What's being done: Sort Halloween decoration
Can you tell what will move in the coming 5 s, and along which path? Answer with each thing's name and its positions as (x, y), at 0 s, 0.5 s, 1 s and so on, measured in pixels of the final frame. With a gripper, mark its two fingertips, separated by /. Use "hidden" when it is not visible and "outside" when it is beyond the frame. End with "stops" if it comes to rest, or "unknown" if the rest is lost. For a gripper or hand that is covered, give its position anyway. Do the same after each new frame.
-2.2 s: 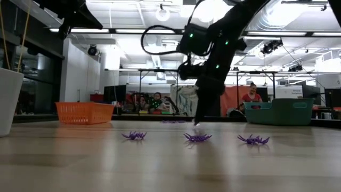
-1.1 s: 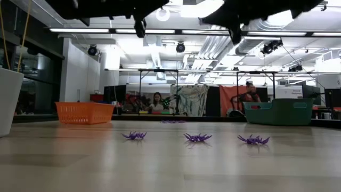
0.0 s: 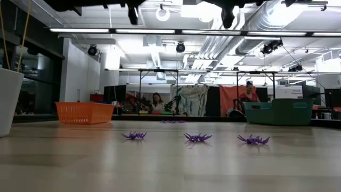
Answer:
small shiny pink decoration: hidden (99, 32) (40, 32) hidden hidden hidden hidden hidden hidden hidden hidden
robot's left gripper: outside outside outside outside outside outside outside (135, 5)/(135, 5) (135, 12)/(135, 12) (135, 14)/(135, 14) (142, 26)/(142, 23)
robot's right gripper: outside (143, 27)/(143, 27) (37, 28)/(37, 28) outside (3, 16)/(18, 38) (180, 70)/(174, 80) (225, 40)/(225, 55) outside/(205, 5) (203, 4)/(203, 5) (203, 12)/(203, 12) (203, 12)/(203, 12)

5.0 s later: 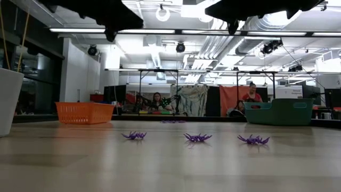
purple toy spider: (134, 135) (135, 135) (135, 135) (132, 130) (137, 92) (148, 67) (149, 71) (149, 72) (161, 74) (206, 81) hidden
robot's left gripper: (142, 26)/(142, 23) (146, 84)/(139, 81) (139, 136)/(123, 136) (131, 143)/(131, 143) (143, 91)/(143, 91) (148, 67)/(148, 67) (149, 75)/(149, 75) (149, 75)/(149, 75) (149, 74)/(149, 74) (119, 65)/(120, 65) (120, 49)/(122, 45)
robot's right gripper: (203, 12)/(203, 12) (207, 26)/(207, 26) (209, 33)/(209, 33) (209, 33)/(209, 33) (207, 28)/(207, 29) (183, 53)/(185, 59) (147, 64)/(153, 75) (146, 68)/(152, 77) (151, 76)/(152, 76) (204, 83)/(204, 83) (247, 37)/(247, 37)

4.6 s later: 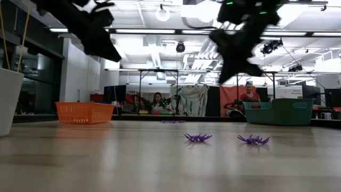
robot's left gripper: (119, 61)/(121, 60) (121, 50)/(122, 46) (121, 51)/(122, 47) (121, 51)/(122, 47) (120, 51)/(122, 47) (120, 51)/(122, 47) (130, 18)/(130, 12) outside outside outside outside
robot's right gripper: (218, 84)/(218, 84) (260, 4)/(260, 4) outside outside outside outside outside/(190, 4) (202, 9)/(202, 9) outside outside (198, 6)/(198, 7)

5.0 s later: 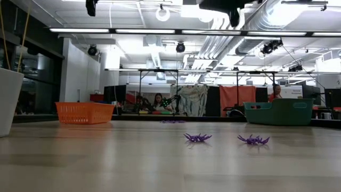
purple toy spider: (180, 122) (180, 122) (180, 122) (180, 122) (184, 121) (198, 124) (216, 129) (220, 130) (220, 130) (220, 129) (215, 129)
robot's left gripper: outside outside outside outside outside outside outside outside stops
robot's right gripper: (198, 6)/(198, 7) (193, 24)/(193, 25) (180, 88)/(180, 88) (177, 113)/(177, 113) (182, 122)/(182, 122) (202, 126)/(202, 126) (232, 118)/(232, 118) (222, 87)/(223, 89) (222, 116)/(214, 115) (226, 138)/(217, 134) (220, 135)/(220, 135)

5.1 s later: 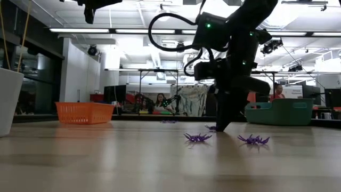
purple toy spider: (214, 129) (207, 79) (199, 29) hidden hidden hidden hidden hidden hidden hidden hidden
robot's left gripper: (122, 0)/outside (122, 3)/(122, 3) (132, 12)/(132, 12) outside outside outside outside (141, 5)/(141, 5) stops
robot's right gripper: (220, 132)/(220, 132) (230, 85)/(230, 85) (208, 38)/(208, 38) outside outside outside outside outside outside outside outside

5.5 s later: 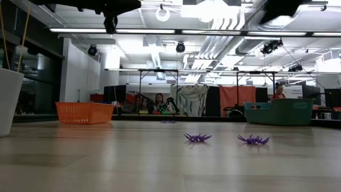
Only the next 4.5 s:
robot's left gripper: (140, 5)/(140, 5) outside outside outside outside outside outside outside outside (136, 2)/(136, 2)
robot's right gripper: (267, 12)/(262, 25) (181, 13)/(182, 15) (178, 2)/(178, 2) (177, 7)/(177, 7) (178, 8)/(178, 8) (178, 8)/(178, 8) (185, 28)/(185, 28) (265, 62)/(254, 72) (283, 134)/(258, 134) (271, 141)/(248, 137)

